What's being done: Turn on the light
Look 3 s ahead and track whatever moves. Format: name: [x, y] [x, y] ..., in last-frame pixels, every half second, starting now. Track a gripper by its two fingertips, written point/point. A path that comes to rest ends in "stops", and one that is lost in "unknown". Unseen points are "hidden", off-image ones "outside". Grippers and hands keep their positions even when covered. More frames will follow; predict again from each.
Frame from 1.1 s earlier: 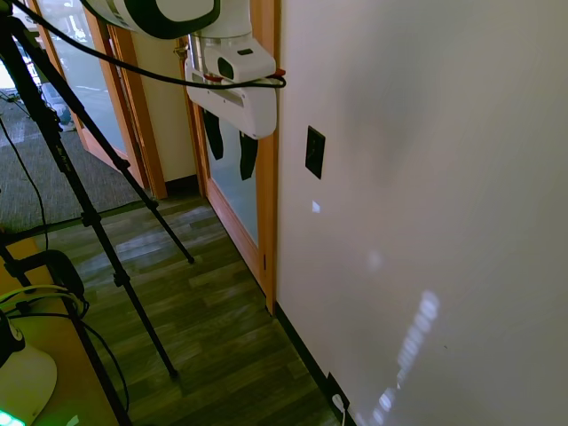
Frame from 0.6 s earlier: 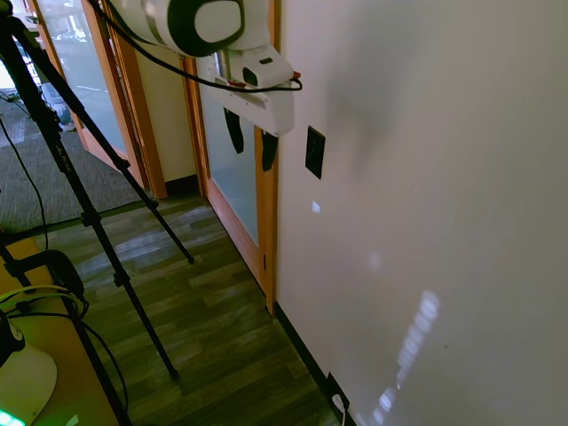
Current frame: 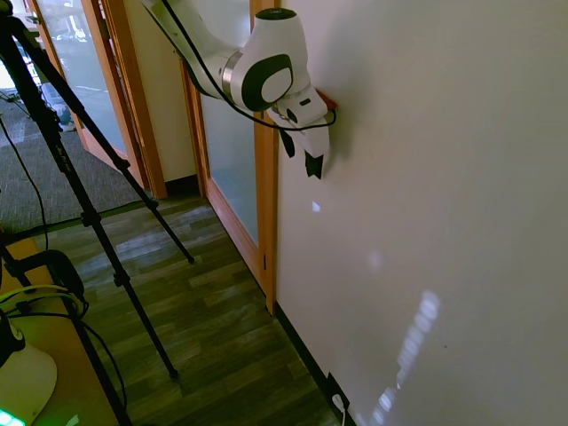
robot gripper: [291, 157]/[310, 176] [303, 159]/[311, 167] [308, 161]/[311, 165] [310, 159]/[312, 161] stops

